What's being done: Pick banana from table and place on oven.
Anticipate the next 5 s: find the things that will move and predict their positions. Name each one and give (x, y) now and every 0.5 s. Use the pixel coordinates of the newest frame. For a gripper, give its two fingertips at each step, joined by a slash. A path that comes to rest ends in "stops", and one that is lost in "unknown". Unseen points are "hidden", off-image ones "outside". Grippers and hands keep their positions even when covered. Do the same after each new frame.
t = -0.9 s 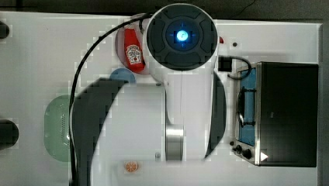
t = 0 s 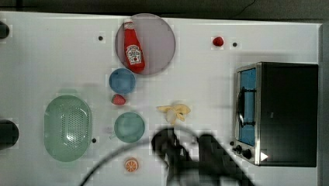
peeled yellow banana: (175, 111) hidden hidden hidden (175, 111) (179, 108) (187, 106) (212, 104) (255, 116) hidden (275, 105)
gripper: (198, 170)/(171, 137) (184, 131)/(166, 110) (182, 121)/(167, 103) (182, 117)/(169, 100) (177, 115)/(170, 106) (176, 112)/(170, 105) (185, 108)/(178, 100) (216, 113)/(208, 101) (262, 125)/(256, 114) (302, 119)/(292, 109) (298, 114)/(286, 103)

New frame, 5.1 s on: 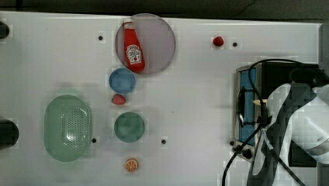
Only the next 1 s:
gripper: (297, 115)/(281, 101) (305, 120)/(281, 102) (318, 138)/(287, 116)

